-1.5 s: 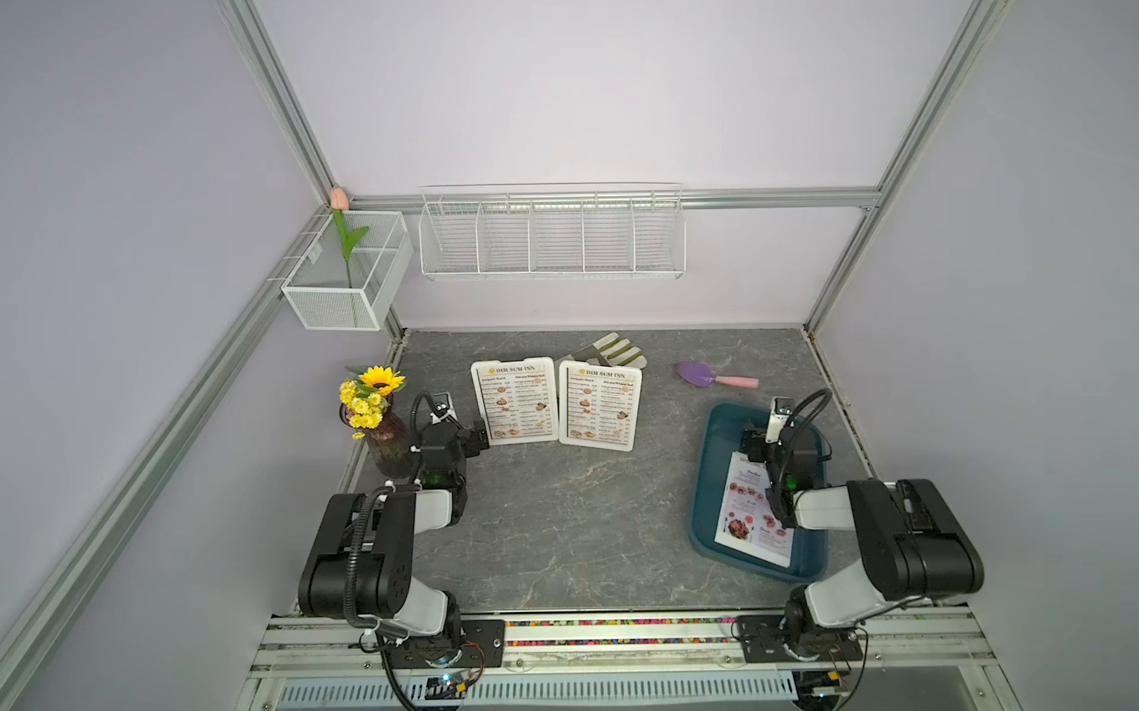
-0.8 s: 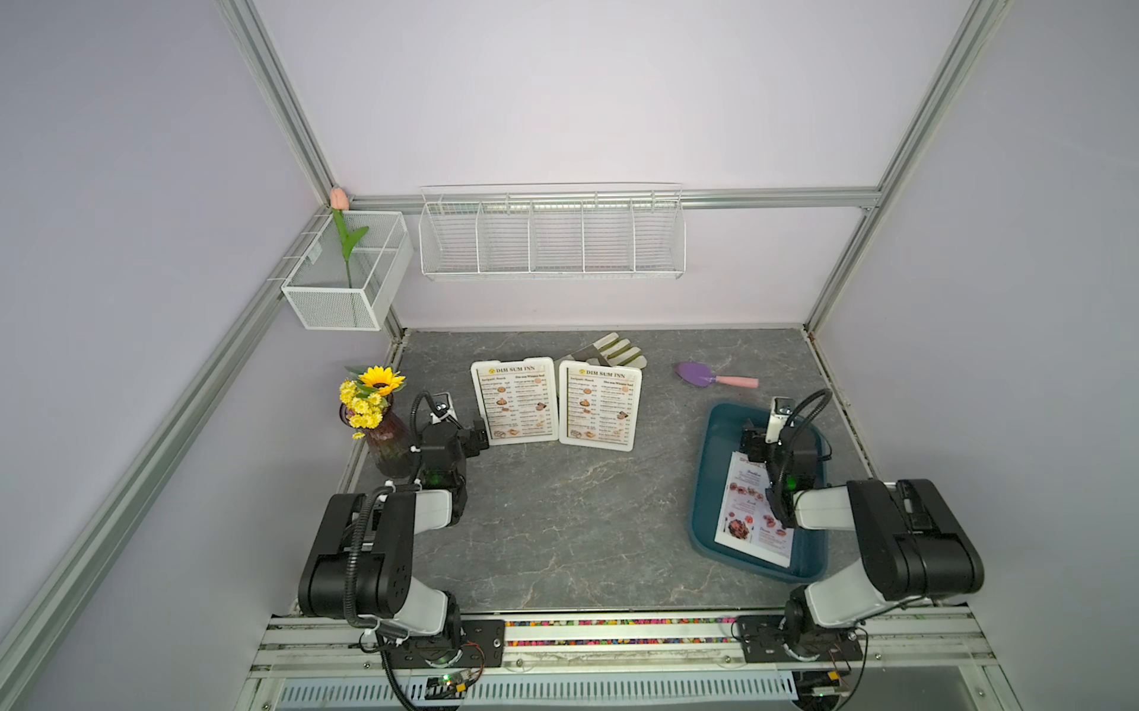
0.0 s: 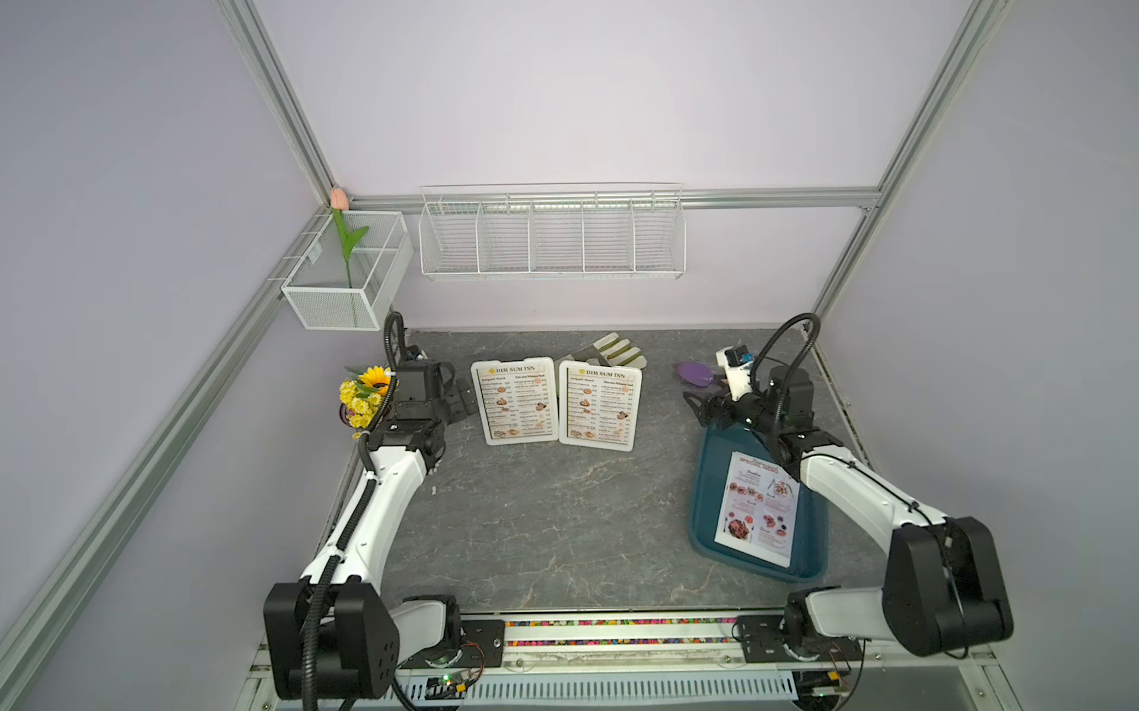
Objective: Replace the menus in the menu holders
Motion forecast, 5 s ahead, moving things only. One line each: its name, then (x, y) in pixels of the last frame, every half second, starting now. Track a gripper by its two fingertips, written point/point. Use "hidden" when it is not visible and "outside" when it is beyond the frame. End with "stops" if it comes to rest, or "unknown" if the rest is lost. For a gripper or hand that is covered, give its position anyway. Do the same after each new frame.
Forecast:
white menu holder: (600, 407) (600, 408) (600, 409) (601, 412) (603, 412) (603, 412) (639, 423) stops
dim sum menu sheet: (600, 407) (600, 408) (600, 409) (601, 412) (603, 412) (603, 412) (637, 423) stops
robot's left gripper: (418, 406)/(463, 390) (420, 429)/(469, 415) (420, 432)/(469, 419) (424, 432)/(473, 419) (435, 430)/(482, 417) (434, 428)/(482, 415) (463, 428)/(511, 421) (482, 418)/(530, 414) (492, 424)/(540, 423) stops
robot's right gripper: (685, 393)/(714, 378) (626, 411)/(647, 391) (611, 416)/(629, 396) (619, 407)/(626, 400) (638, 410)/(642, 407) (633, 407)/(637, 404) (664, 423)/(668, 421) (667, 442)/(690, 431) (667, 369)/(680, 363) (653, 387)/(663, 383) (650, 392)/(659, 388)

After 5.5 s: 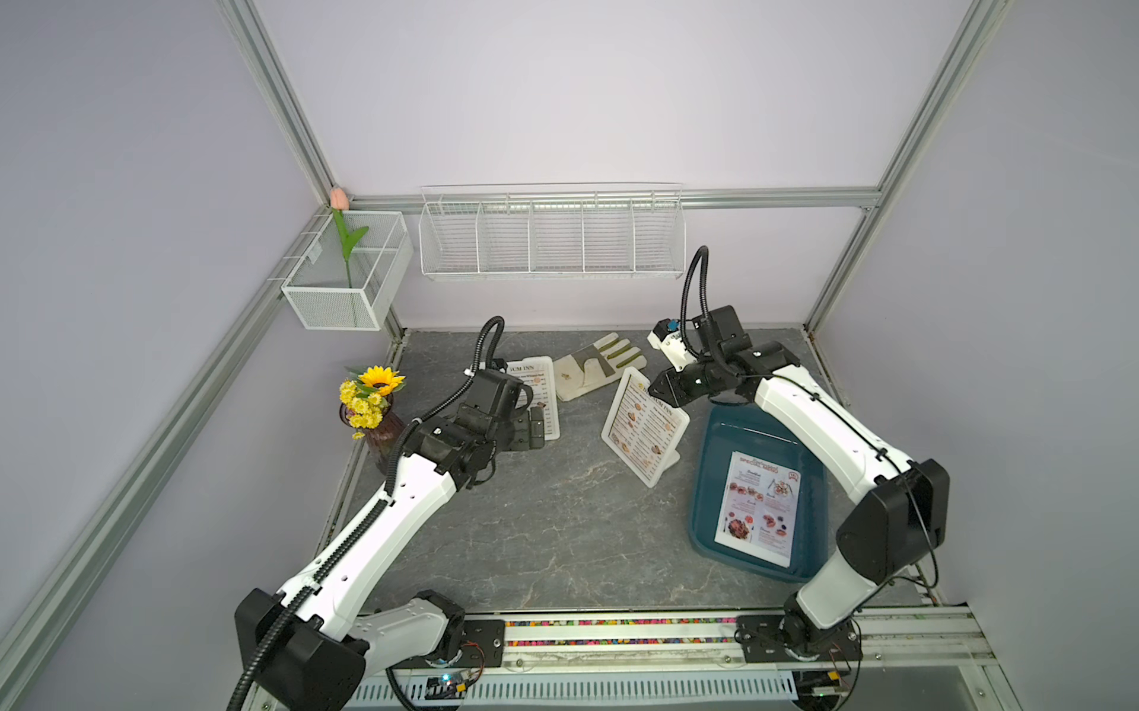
dim sum menu sheet: (644, 427) (644, 427) (644, 427) (644, 427) (644, 426) (646, 421) (657, 400) (664, 370) (624, 387) (573, 459) (546, 499)
robot's left gripper: (488, 424)/(537, 422) (484, 424)/(534, 422) (483, 423)/(532, 422) (483, 423)/(532, 421) (483, 423)/(532, 421) (483, 423)/(532, 421) (480, 422)/(530, 420) (481, 415)/(531, 414) (455, 395)/(505, 388) (432, 393)/(485, 385) (429, 403)/(483, 396)
robot's right gripper: (650, 392)/(656, 389) (651, 394)/(654, 392) (650, 394)/(651, 393) (651, 393)/(652, 393) (651, 390)/(654, 389) (653, 387)/(654, 387) (666, 363)/(667, 363) (679, 339)/(679, 338) (630, 367)/(630, 367) (580, 418)/(581, 418) (546, 450)/(558, 434)

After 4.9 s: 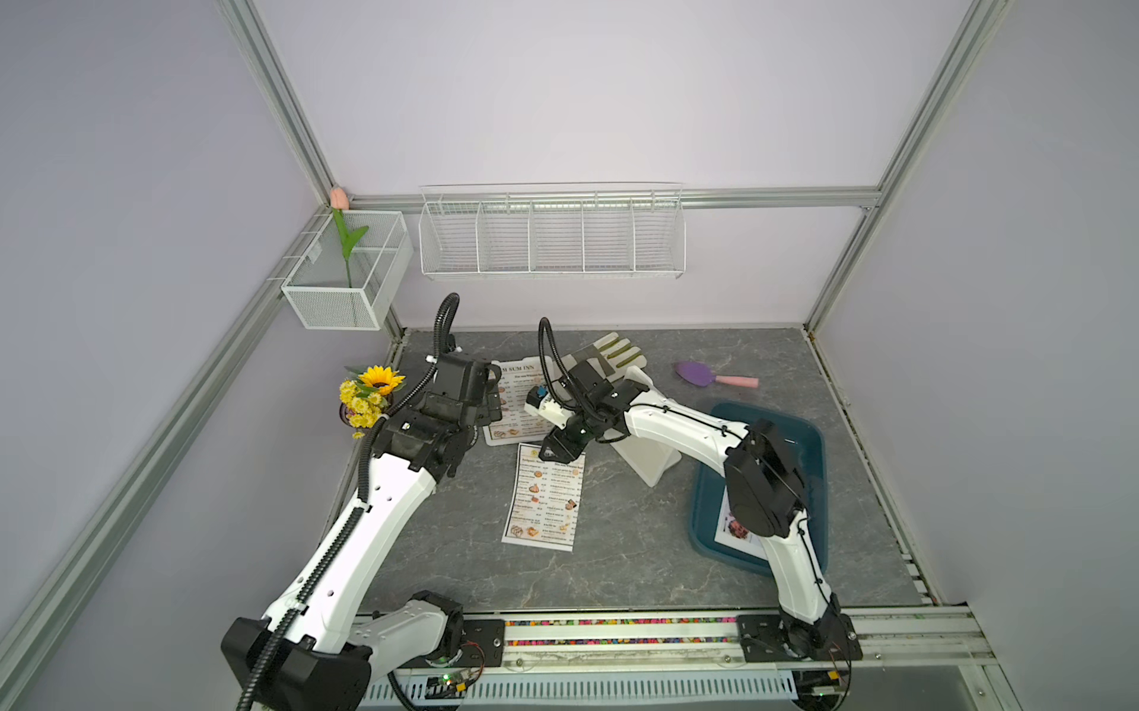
white menu holder: (646, 427) (646, 427) (646, 427) (646, 427) (632, 409) stops
teal plastic tray: (760, 491) (760, 491) (760, 491) (760, 491) (760, 491) (760, 491) (760, 491) (759, 491) (754, 494) (740, 497) (738, 498)
pink special menu sheet: (758, 508) (758, 508) (758, 508) (758, 508) (758, 508) (758, 508) (758, 508) (757, 509) (752, 510) (738, 514) (736, 515)
robot's left gripper: (428, 400)/(482, 392) (470, 417)/(521, 418) (503, 421)/(552, 426) (503, 420)/(552, 425) (501, 419)/(550, 425) (522, 425)/(570, 436) (601, 466)/(644, 488) (618, 474)/(661, 498) (619, 473)/(661, 498) (619, 474)/(661, 498) (631, 487)/(673, 511)
robot's right gripper: (542, 457)/(552, 444) (625, 430)/(651, 411) (682, 468)/(711, 461) (673, 436)/(680, 434) (655, 420)/(663, 418) (684, 438)/(718, 433) (752, 465)/(793, 484) (751, 448)/(790, 466) (735, 440)/(773, 457) (705, 446)/(742, 462) (730, 476)/(768, 492)

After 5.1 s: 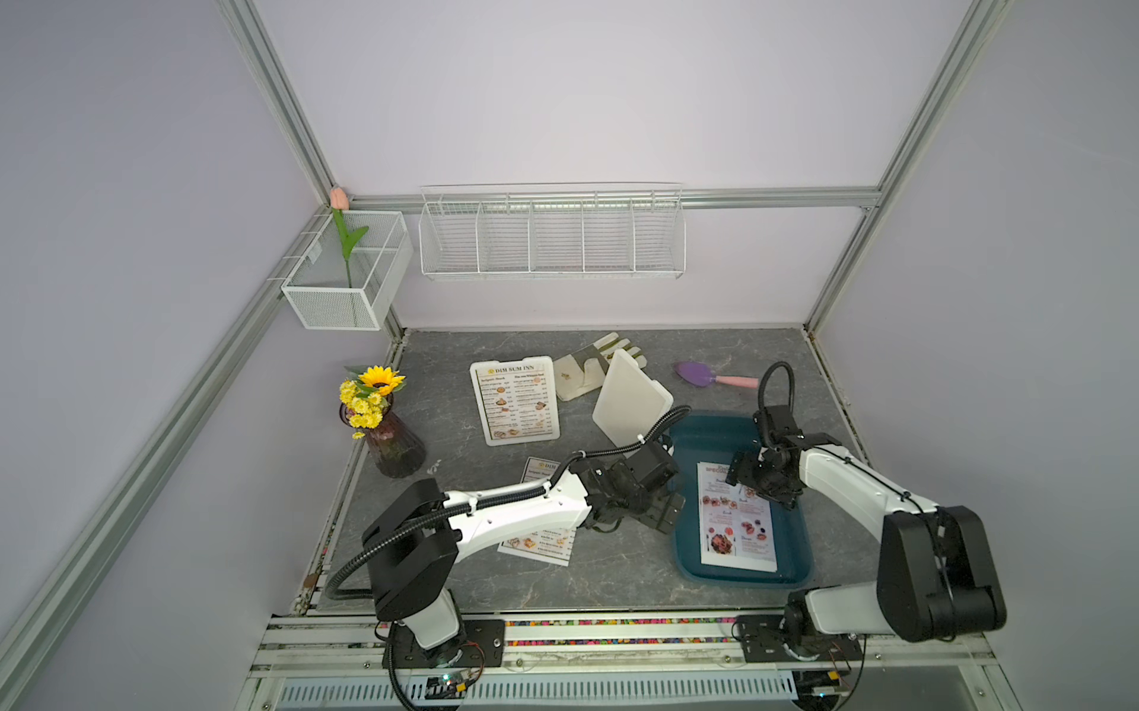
pink special menu sheet: (737, 515) (740, 517) (723, 514) (723, 514) (719, 513) (703, 512) (698, 508) (696, 510) (702, 509) stops
robot's left gripper: (634, 488)/(676, 511) (645, 498)/(684, 517) (657, 493)/(696, 512) (649, 494)/(689, 513) (657, 499)/(686, 513) (664, 503)/(689, 516) (656, 496)/(679, 507) stops
robot's right gripper: (732, 481)/(770, 497) (734, 486)/(771, 506) (720, 477)/(753, 501) (725, 480)/(762, 499) (715, 486)/(755, 504) (696, 485)/(733, 501) (685, 483)/(720, 498) (685, 486)/(720, 501) (698, 484)/(736, 500) (710, 483)/(748, 499) (701, 480)/(739, 495)

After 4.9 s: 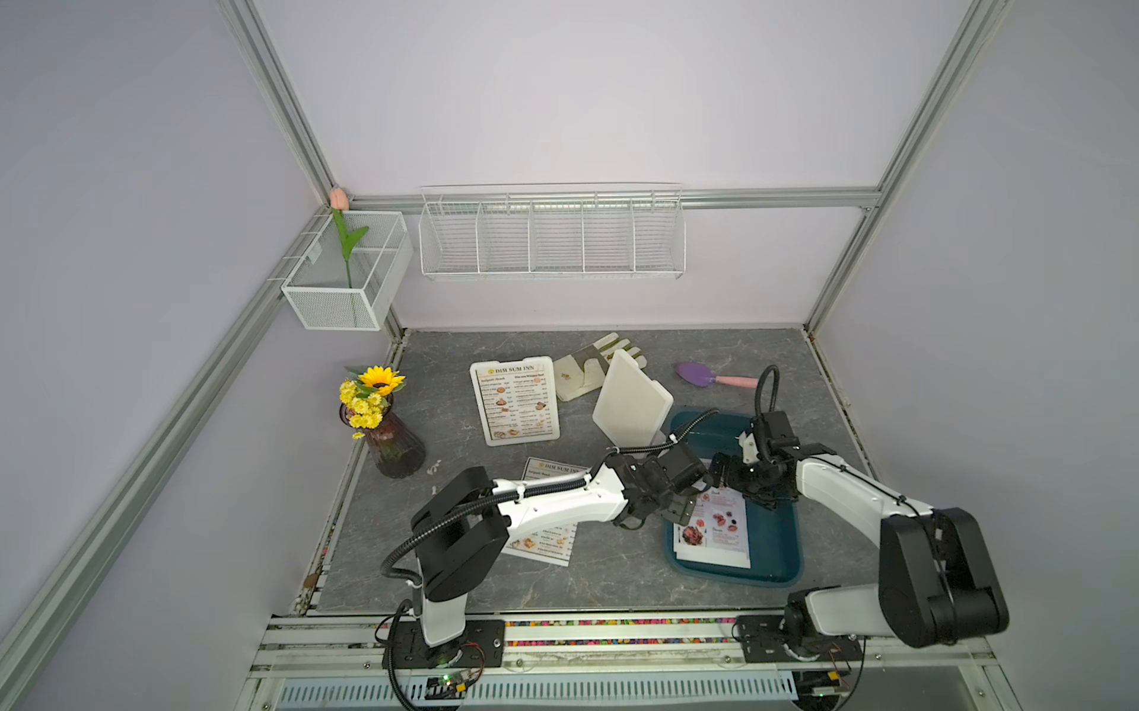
teal plastic tray: (731, 496) (731, 496) (730, 496) (729, 496) (728, 496) (728, 496) (728, 496) (728, 496) (728, 496) (741, 502) (774, 515)
pink special menu sheet: (708, 505) (699, 508) (695, 508) (690, 507) (686, 506) (683, 503) (679, 499) (659, 469) (636, 438) (624, 430) (618, 428)
pink special menu sheet: (712, 512) (699, 510) (696, 509) (693, 509) (690, 508) (690, 508) (690, 508) (690, 508) (690, 508) (708, 512) (762, 530)
robot's left gripper: (650, 487)/(687, 503) (650, 485)/(685, 499) (646, 486)/(676, 498) (645, 485)/(667, 493) (650, 483)/(665, 489) (659, 483)/(663, 485) (660, 479)/(660, 480) (659, 460)/(660, 460) (634, 428)/(634, 428) (628, 427)/(628, 428) (621, 424)/(621, 424)
robot's right gripper: (705, 480)/(743, 496) (687, 480)/(726, 492) (678, 479)/(714, 494) (677, 479)/(713, 495) (684, 476)/(720, 492) (685, 476)/(721, 491) (692, 477)/(729, 493) (702, 477)/(742, 492) (675, 472)/(709, 491) (662, 473)/(693, 502) (714, 467)/(748, 497)

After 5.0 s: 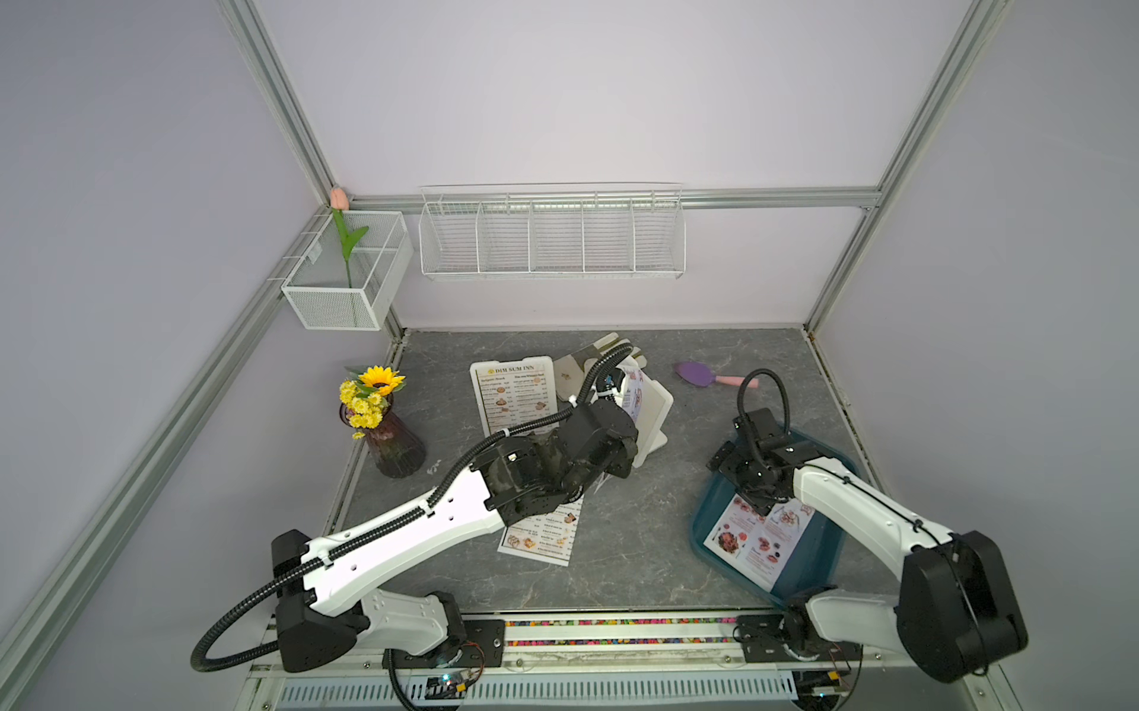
pink special menu sheet: (618, 428) (616, 428) (623, 425) (637, 416) (647, 408) (650, 402) (652, 395) (654, 391) (676, 368) (704, 353) (718, 357)
robot's left gripper: (621, 424)/(621, 424) (621, 424)/(621, 425) (622, 423)/(622, 423) (634, 410)/(635, 411) (638, 409)/(638, 410) (630, 403)/(631, 403) (625, 393)/(625, 393) (624, 388)/(624, 388) (590, 373)/(621, 385) (587, 406)/(616, 413) (591, 374)/(610, 377)
robot's right gripper: (714, 467)/(748, 497) (719, 454)/(754, 472) (699, 417)/(738, 423) (669, 440)/(676, 417) (667, 440)/(662, 414) (670, 432)/(669, 412) (668, 413)/(668, 401) (669, 398)/(669, 396) (685, 379)/(685, 378) (714, 355)/(716, 355) (728, 358)/(730, 358)

